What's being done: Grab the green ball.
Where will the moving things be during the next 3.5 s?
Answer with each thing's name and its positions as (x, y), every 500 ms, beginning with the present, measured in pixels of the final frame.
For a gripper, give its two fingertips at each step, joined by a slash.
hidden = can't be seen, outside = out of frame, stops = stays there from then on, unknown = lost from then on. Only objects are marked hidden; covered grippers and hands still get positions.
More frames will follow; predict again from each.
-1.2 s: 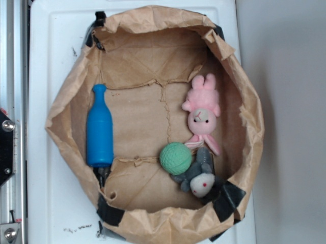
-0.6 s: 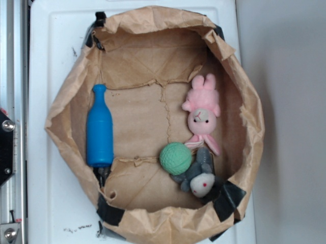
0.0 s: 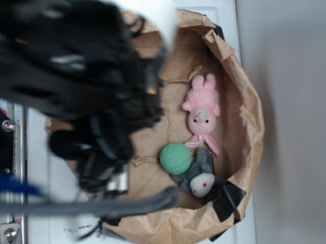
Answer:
black robot gripper: (135, 74)/(120, 178) (148, 71)/(133, 174) (151, 78)/(140, 169) (157, 99)/(153, 180) (167, 124)/(166, 189) (178, 139)/(174, 178) (175, 131)/(171, 167) (173, 107)/(166, 149)

